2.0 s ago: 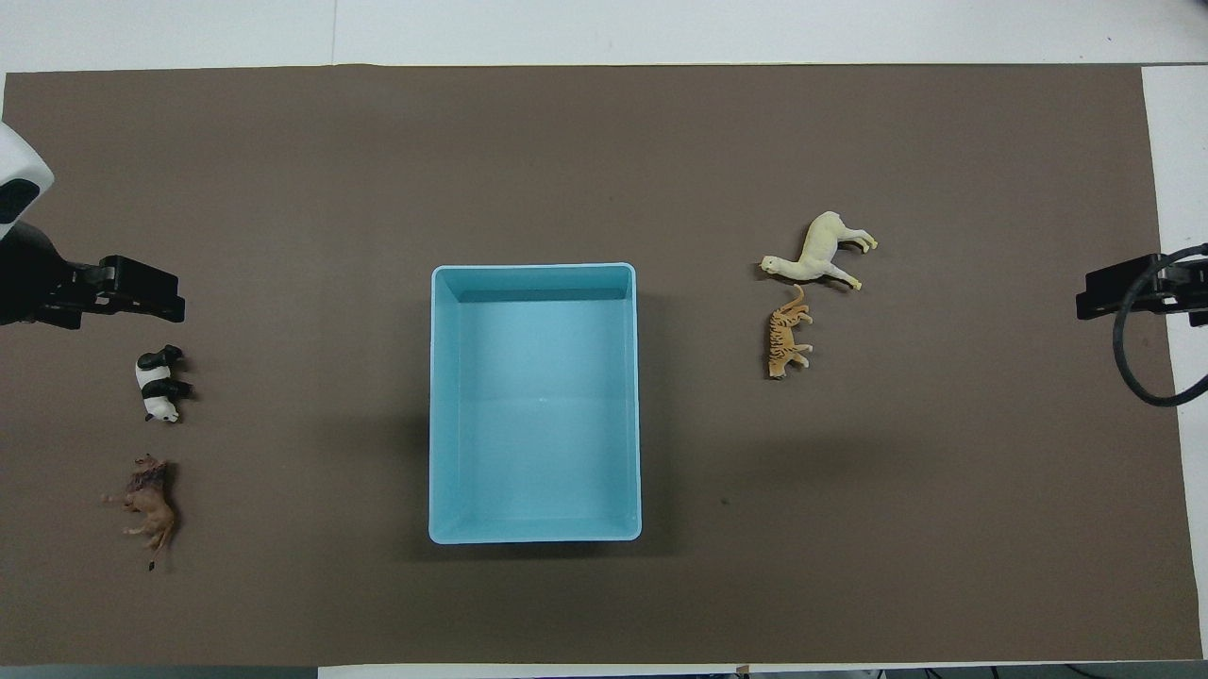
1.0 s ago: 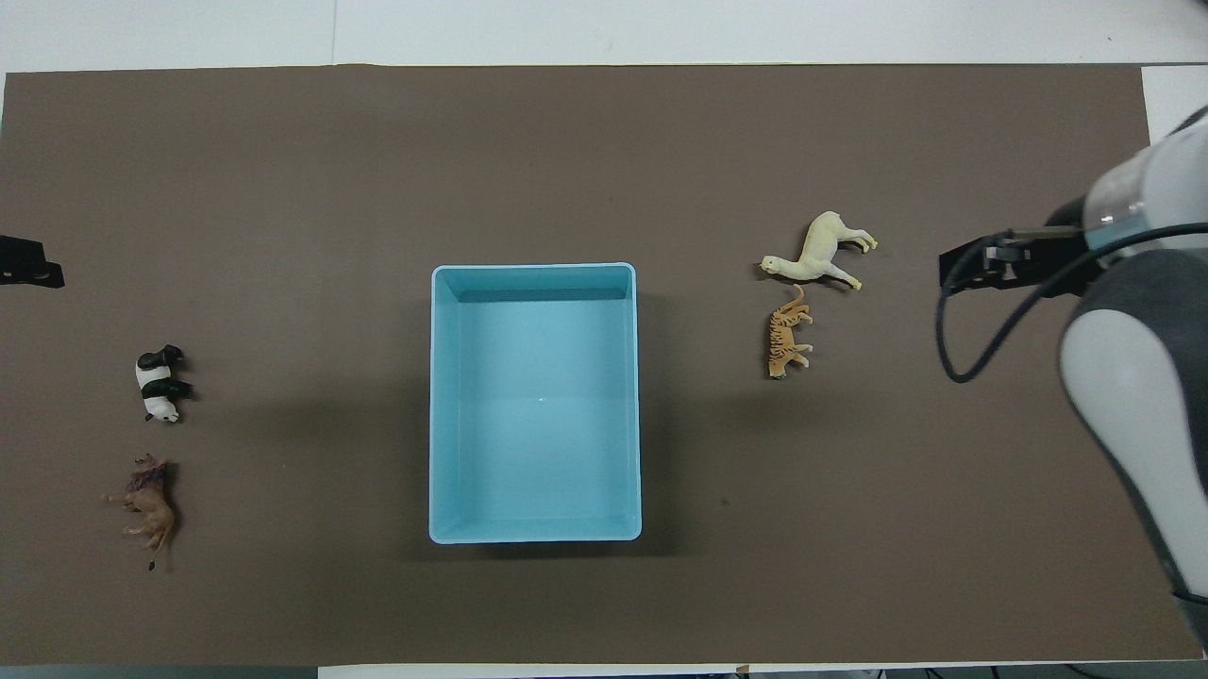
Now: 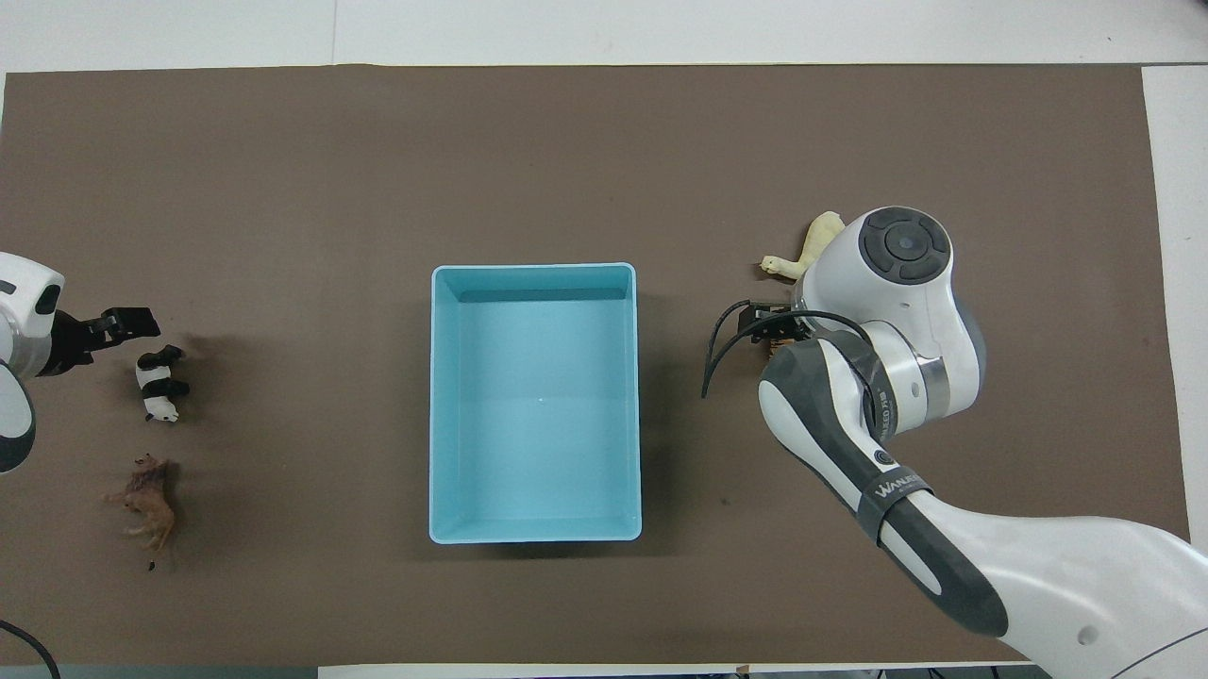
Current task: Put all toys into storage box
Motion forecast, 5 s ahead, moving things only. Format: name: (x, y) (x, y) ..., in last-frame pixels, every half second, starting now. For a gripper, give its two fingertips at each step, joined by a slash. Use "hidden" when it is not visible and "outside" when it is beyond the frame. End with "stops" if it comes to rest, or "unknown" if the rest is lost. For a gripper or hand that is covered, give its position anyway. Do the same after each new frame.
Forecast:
orange toy tiger: (787, 336) (787, 336) (787, 334) (729, 317) (536, 391) (510, 449) stops
black and white toy panda: (160, 385) (160, 385) (160, 385) (154, 380) (139, 352) (221, 324) (407, 336) (518, 383) (562, 402) stops
robot's left gripper: (148, 325)/(85, 352) (164, 331)/(100, 356) (185, 352)/(123, 376) (175, 359)/(140, 373) (136, 324)/(99, 341) (233, 290)/(201, 314) (523, 313)/(490, 341) (528, 338)/(464, 382) (238, 349)/(161, 367) (128, 458)/(59, 470) (143, 488)/(77, 502)
robot's right gripper: (824, 341)/(758, 334) (819, 347)/(757, 340) (796, 342)/(778, 340) (760, 295)/(738, 289) (539, 382)/(513, 372) (645, 370)/(568, 340) (836, 242)/(760, 234) (834, 253)/(778, 211) (815, 281)/(778, 228) (810, 294)/(780, 239) (799, 292)/(776, 246)

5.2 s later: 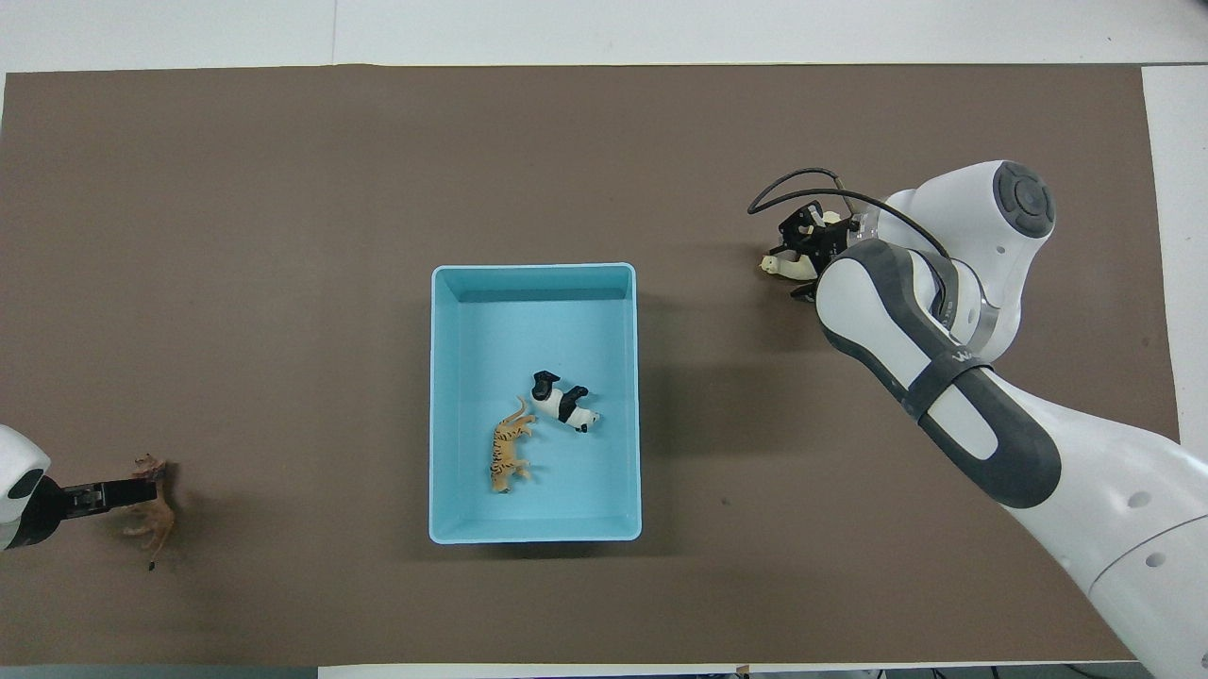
cream toy llama: (821, 253) (778, 250) (567, 302) (563, 351) (570, 358) stops
brown toy lion: (147, 504) (147, 504) (148, 503) (139, 483) (214, 411) (389, 340) (507, 355) (487, 338) stops
robot's left gripper: (147, 489)/(81, 503) (161, 492)/(96, 506) (172, 490)/(109, 504) (165, 483)/(122, 493) (182, 369)/(134, 388) (413, 308)/(371, 338) (514, 326)/(453, 371) (377, 298)/(308, 347) (153, 296)/(61, 332) (135, 312)/(40, 334) (151, 316)/(55, 329)
robot's right gripper: (791, 282)/(778, 258) (757, 284)/(744, 267) (547, 347)/(532, 326) (556, 407)/(523, 366) (751, 323)/(679, 261) (1037, 289)/(945, 261) (1173, 304)/(1070, 300) (1157, 317)/(1056, 313) (1157, 323)/(1055, 323) stops

